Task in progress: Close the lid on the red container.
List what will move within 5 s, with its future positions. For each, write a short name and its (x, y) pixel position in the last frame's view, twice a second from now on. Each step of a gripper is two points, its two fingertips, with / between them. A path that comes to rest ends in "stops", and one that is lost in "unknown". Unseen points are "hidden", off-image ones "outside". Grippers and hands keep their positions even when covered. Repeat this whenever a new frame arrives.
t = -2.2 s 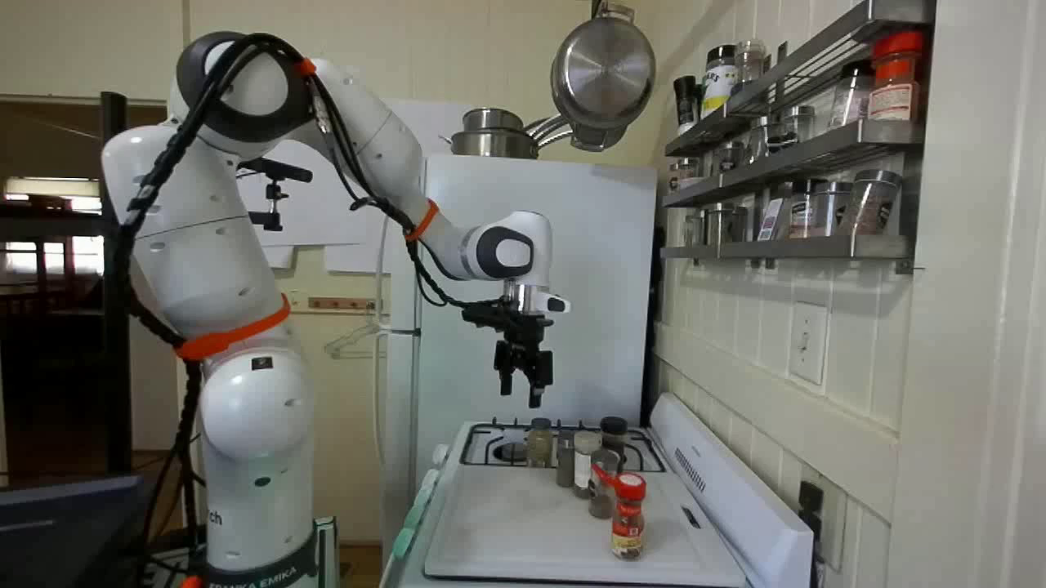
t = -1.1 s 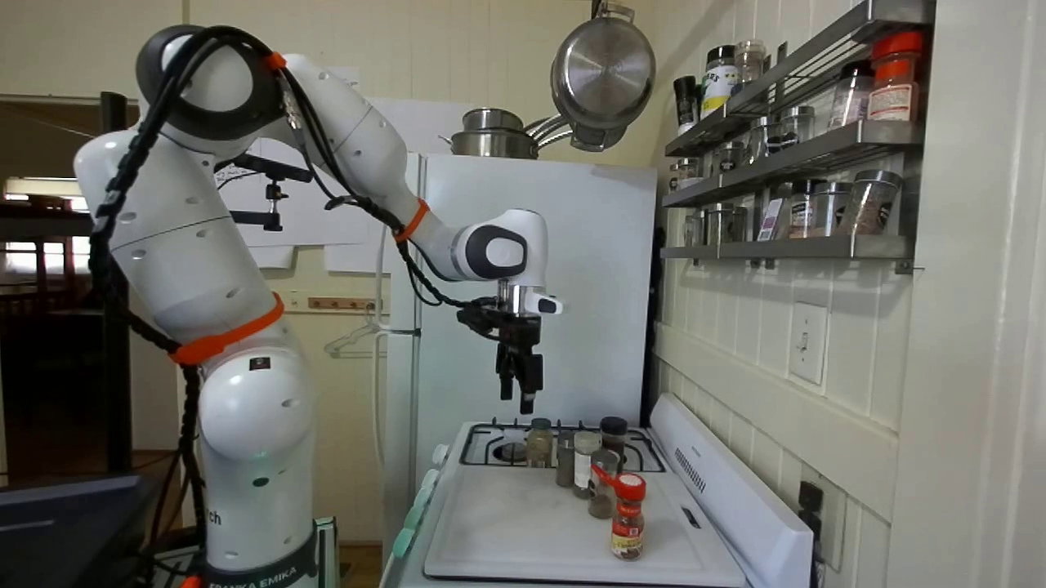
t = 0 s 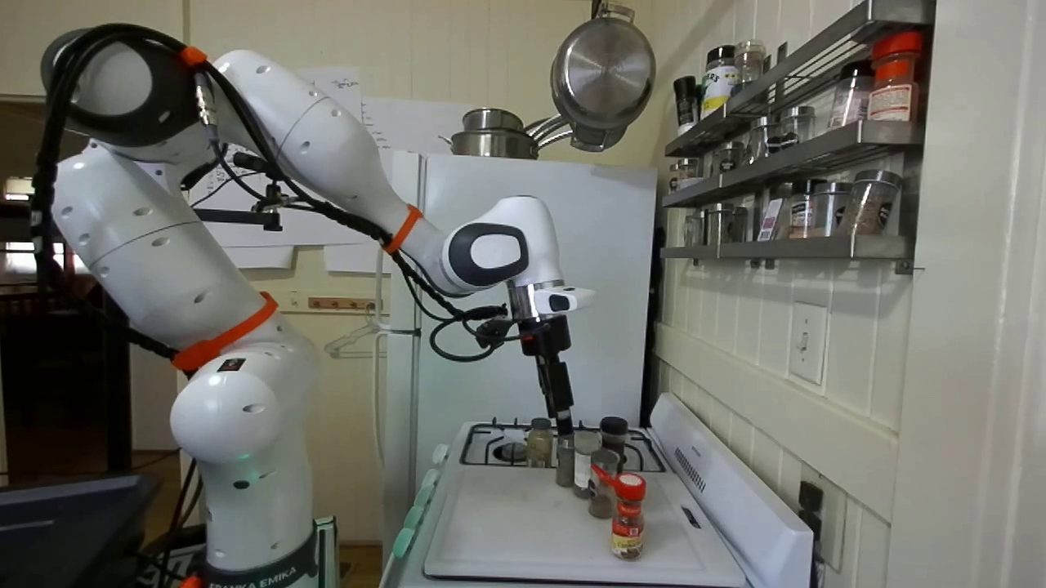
gripper: (567, 434)/(556, 419) (565, 450)/(557, 432) (565, 472)/(560, 457) (582, 476)/(580, 473) (586, 476)/(586, 476) (590, 473)/(589, 473) (594, 469)/(594, 469) (598, 464)/(598, 464) (601, 459)/(600, 458) stops

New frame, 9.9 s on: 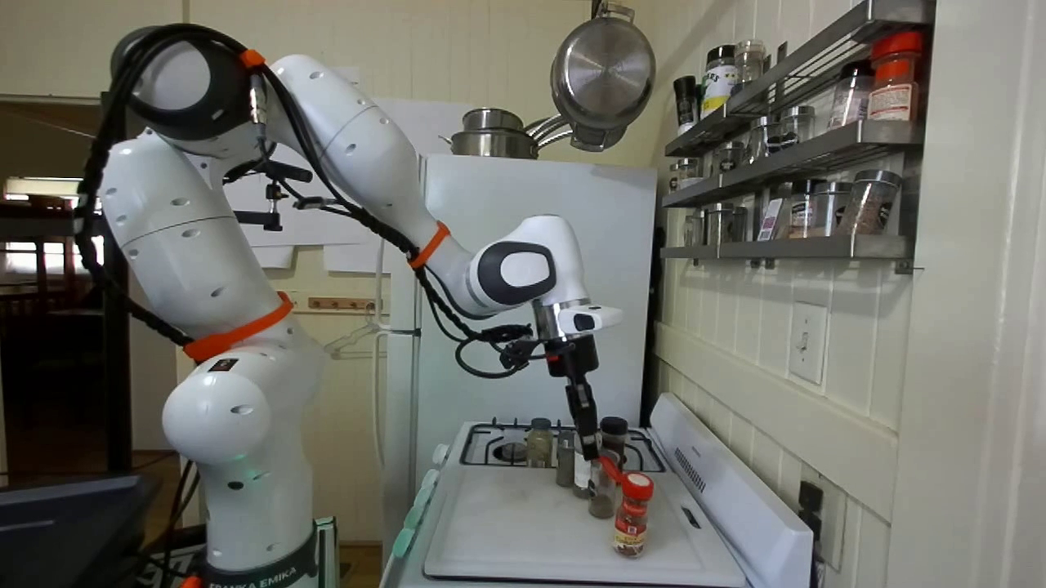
gripper: (592, 459)/(592, 459) (594, 462)/(594, 462) (598, 459)/(597, 459) (596, 460)/(596, 460) (593, 455)/(593, 455) (593, 444)/(592, 442) (596, 444)/(590, 434) (601, 445)/(586, 432) (610, 446)/(580, 438) (610, 444)/(575, 437) (606, 454)/(581, 449)

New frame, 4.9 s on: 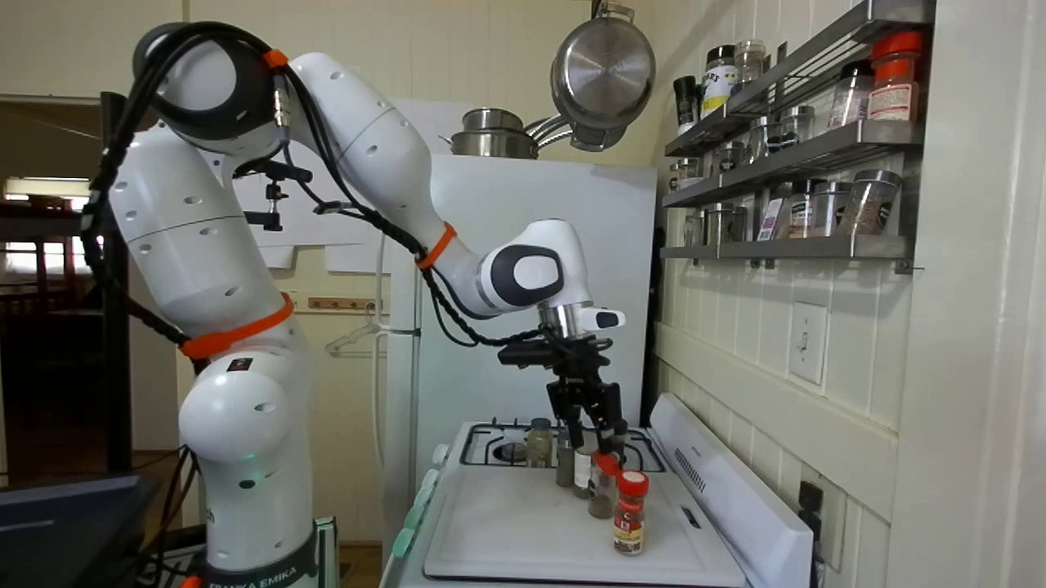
red-lidded spice jar: (628, 510) (628, 511) (628, 511) (629, 511) (634, 511) (638, 510) (646, 508) (654, 505) (656, 501) (657, 495) (658, 489)
gripper: (607, 452)/(579, 447) (602, 456)/(588, 454) (618, 453)/(580, 449) (621, 463)/(592, 462) (613, 467)/(609, 467) (618, 464)/(615, 465) (629, 462)/(626, 462) (627, 462)/(624, 461) (622, 463)/(619, 462) (628, 455)/(626, 454) (634, 448)/(633, 446)

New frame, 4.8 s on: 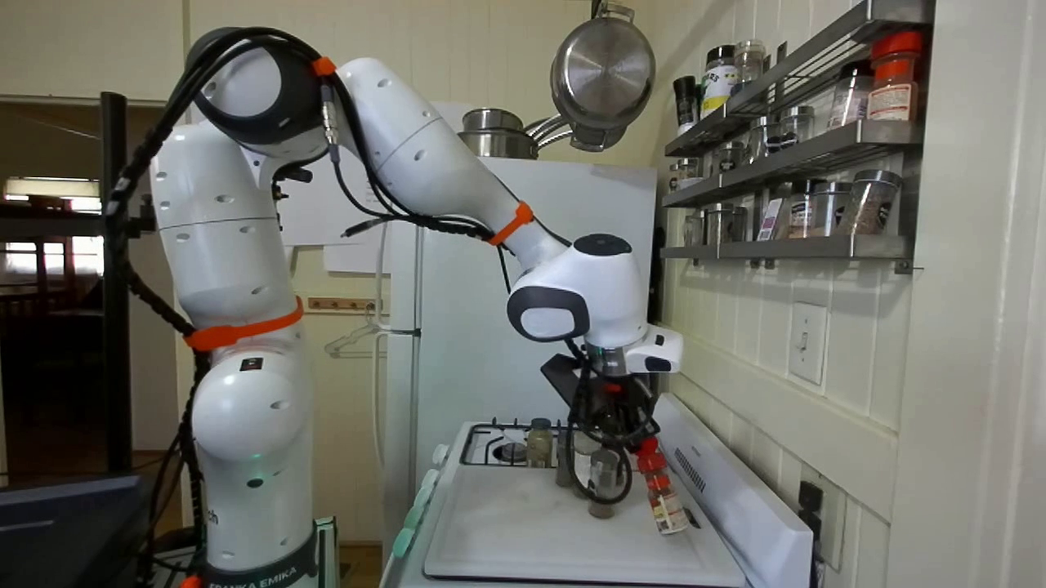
red-lidded spice jar: (660, 490) (654, 488) (647, 492) (641, 495) (636, 497) (639, 492) (641, 488) (641, 481) (633, 479) (625, 483) (620, 487)
gripper: (633, 451)/(631, 449) (631, 448)/(629, 445) (616, 451)/(615, 449) (616, 457)/(615, 454) (617, 456)/(616, 453) (614, 457)/(613, 454) (618, 453)/(617, 450) (617, 438)/(615, 435) (612, 441)/(611, 438) (605, 440)/(604, 437) (602, 439)/(601, 436)

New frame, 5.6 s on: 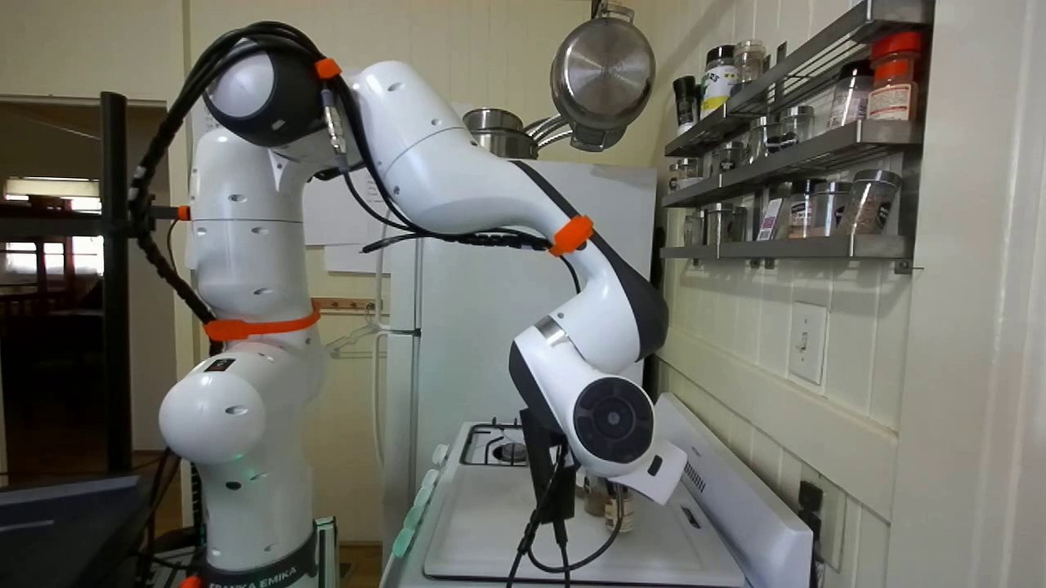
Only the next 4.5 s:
gripper: (601, 453)/(600, 450) (605, 459)/(601, 444) (617, 470)/(603, 423) (618, 473)/(600, 417) (616, 464)/(597, 410) (604, 460)/(584, 406) (599, 462)/(580, 407) (585, 465)/(564, 411) (601, 463)/(573, 415) (619, 454)/(602, 438)

